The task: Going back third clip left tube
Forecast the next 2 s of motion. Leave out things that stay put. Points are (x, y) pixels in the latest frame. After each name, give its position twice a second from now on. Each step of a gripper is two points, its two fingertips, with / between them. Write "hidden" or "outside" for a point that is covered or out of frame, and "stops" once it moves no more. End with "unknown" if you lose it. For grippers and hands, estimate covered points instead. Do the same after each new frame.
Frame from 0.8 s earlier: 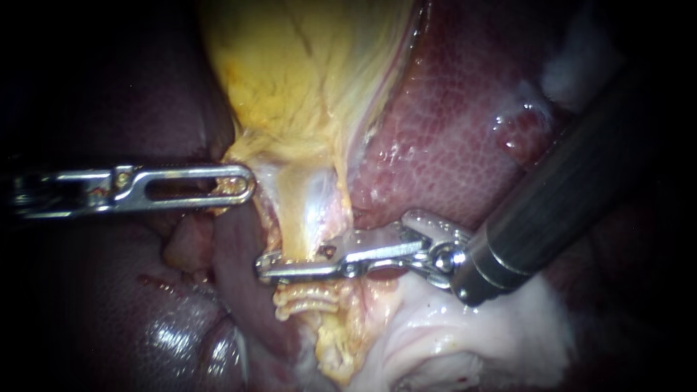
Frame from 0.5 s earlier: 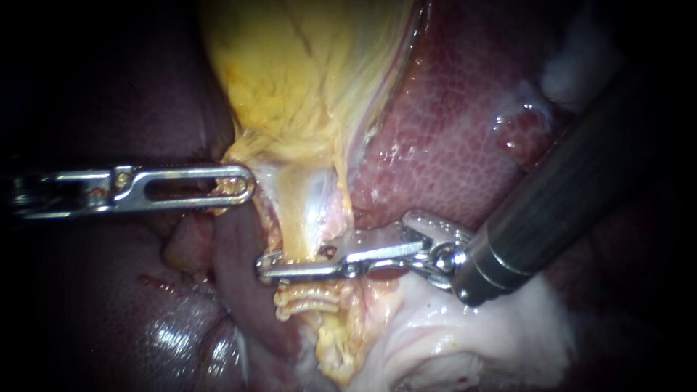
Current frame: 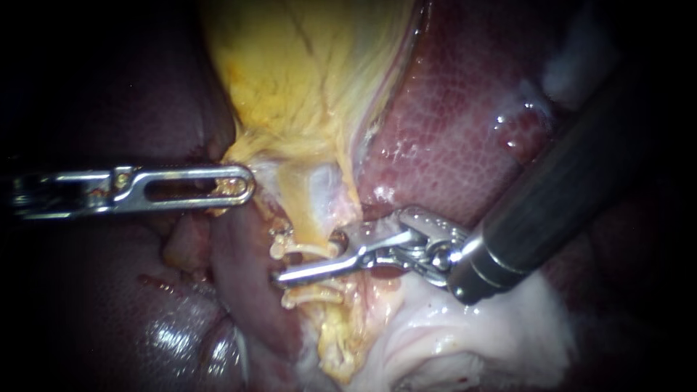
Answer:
white surgical clip: (304, 248) (311, 253) (318, 256) (324, 258) (328, 260)
yellow gallbladder with duct: (311, 109) (313, 110) (318, 111) (324, 112) (328, 113)
left gripper: (253, 183)/(249, 191) (252, 183)/(248, 191) (269, 190)/(266, 198) (286, 197)/(283, 205) (296, 201)/(293, 209)
right gripper: (277, 280)/(318, 236) (331, 285)/(338, 234) (367, 274)/(366, 219) (402, 263)/(394, 204) (424, 256)/(411, 195)

